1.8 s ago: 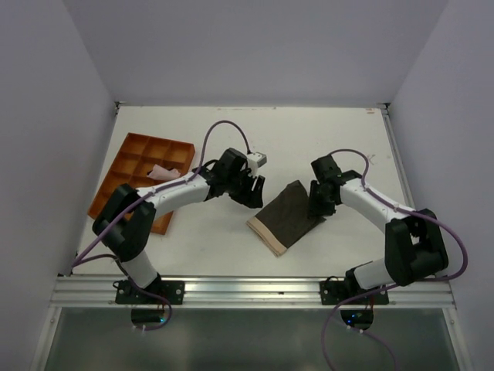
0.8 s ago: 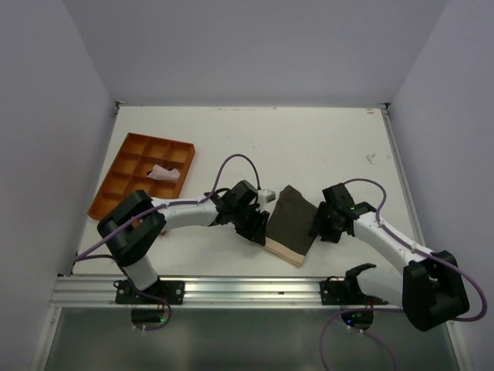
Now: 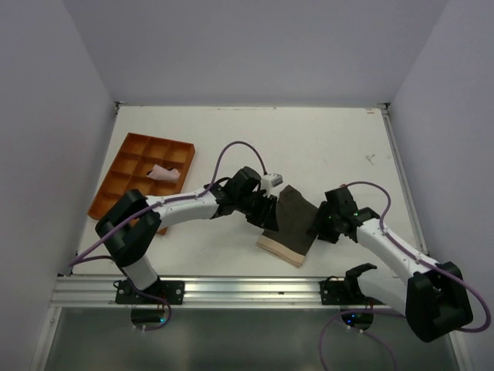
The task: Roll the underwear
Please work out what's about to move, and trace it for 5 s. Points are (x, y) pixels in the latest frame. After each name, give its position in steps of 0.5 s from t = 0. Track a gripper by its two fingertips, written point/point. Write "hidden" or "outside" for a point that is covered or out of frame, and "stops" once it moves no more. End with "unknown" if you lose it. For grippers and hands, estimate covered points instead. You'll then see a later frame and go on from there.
dark olive underwear with beige waistband: (292, 226) (292, 226) (292, 226) (292, 226) (291, 222) (287, 217) (283, 214) stops
robot's left gripper: (273, 227)/(278, 229) (265, 240)/(270, 242) (266, 240)/(270, 242) (266, 240)/(270, 242) (266, 240)/(271, 242) (266, 240)/(271, 242) (267, 240)/(272, 242) (267, 238)/(272, 240) (256, 234)/(263, 237) (250, 232)/(256, 235) (252, 232)/(258, 234)
robot's right gripper: (308, 231)/(318, 237) (304, 248)/(314, 255) (296, 252)/(306, 259) (299, 254)/(302, 256) (303, 248)/(303, 248) (293, 239)/(293, 239) (277, 230)/(277, 230) (273, 228)/(273, 228) (277, 232)/(277, 232) (277, 232)/(277, 232) (273, 228)/(274, 228)

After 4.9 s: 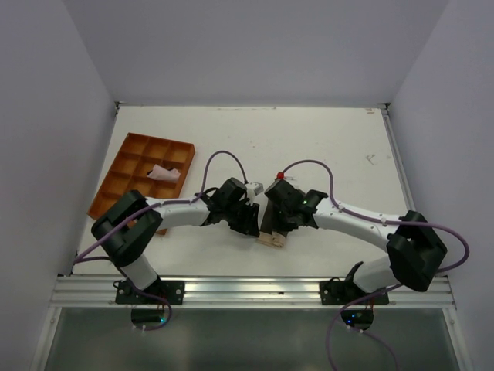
robot's left gripper: (252, 232)/(258, 234) (252, 232)/(258, 234) (253, 232)/(258, 234) (248, 232)/(255, 234) (251, 218)/(257, 221) (259, 218)/(265, 220) (258, 230)/(263, 232) (258, 230)/(262, 232) (261, 225)/(264, 226) (256, 232)/(260, 234) (256, 233)/(260, 235)
robot's right gripper: (274, 228)/(274, 228) (271, 231)/(271, 231) (264, 229)/(264, 229) (261, 229)/(267, 229) (264, 224)/(270, 224) (289, 193)/(296, 195) (285, 178)/(295, 181) (286, 187)/(296, 189) stops

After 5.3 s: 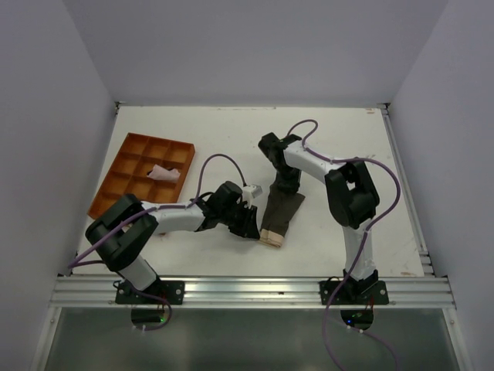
robot's left gripper: (255, 235)/(259, 236) (256, 234)/(260, 236) (254, 212)/(260, 214) (261, 201)/(267, 201) (266, 193)/(269, 193) (270, 192)/(270, 192) (272, 191)/(272, 191) (260, 198)/(266, 198) (253, 195)/(258, 195) (279, 219)/(281, 220) (270, 234)/(272, 235)
robot's right gripper: (290, 192)/(296, 192) (294, 192)/(294, 192) (291, 188)/(291, 188) (288, 185)/(288, 185) (283, 185)/(283, 185) (282, 186)/(282, 186) (277, 182)/(277, 182) (273, 183)/(277, 184) (269, 178)/(275, 179) (291, 184)/(294, 185) (291, 198)/(294, 199)

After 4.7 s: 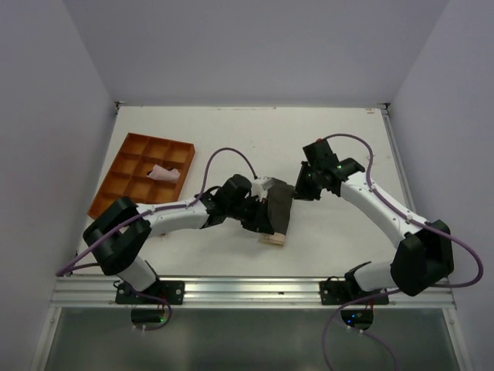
robot's left gripper: (272, 231)/(274, 232) (275, 228)/(276, 229) (272, 238)/(273, 239) (271, 240)/(272, 240) (270, 241)/(271, 242) (263, 242)/(264, 243) (257, 218)/(260, 219) (247, 207)/(250, 207) (247, 209)/(250, 210) (249, 221)/(253, 222) (254, 228)/(259, 229)
robot's right gripper: (292, 195)/(294, 196) (292, 198)/(294, 199) (290, 196)/(293, 197) (272, 197)/(273, 198) (262, 199)/(264, 201) (264, 195)/(265, 197) (267, 185)/(269, 186) (264, 227)/(266, 228) (261, 229)/(263, 231) (269, 218)/(273, 219) (267, 229)/(273, 230)

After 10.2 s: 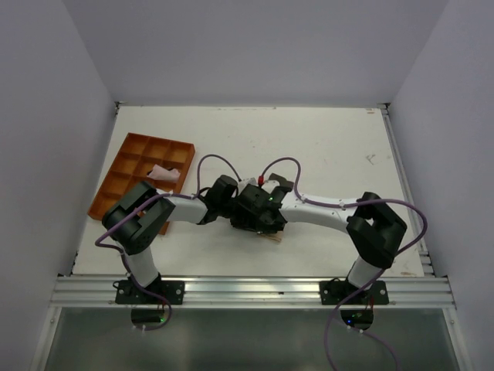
robot's left gripper: (259, 230)/(263, 230) (253, 229)/(259, 230) (247, 222)/(253, 223) (250, 226)/(259, 227) (257, 228)/(267, 229) (264, 230)/(266, 230) (263, 232)/(265, 232) (260, 227)/(261, 226) stops
robot's right gripper: (266, 231)/(266, 231) (261, 217)/(266, 217) (274, 229)/(276, 229) (270, 231)/(272, 231) (270, 231)/(272, 231) (273, 230)/(277, 230) (272, 233)/(285, 228) (266, 242)/(277, 230) (261, 239)/(270, 225) (265, 239)/(273, 225) (265, 243)/(272, 228)

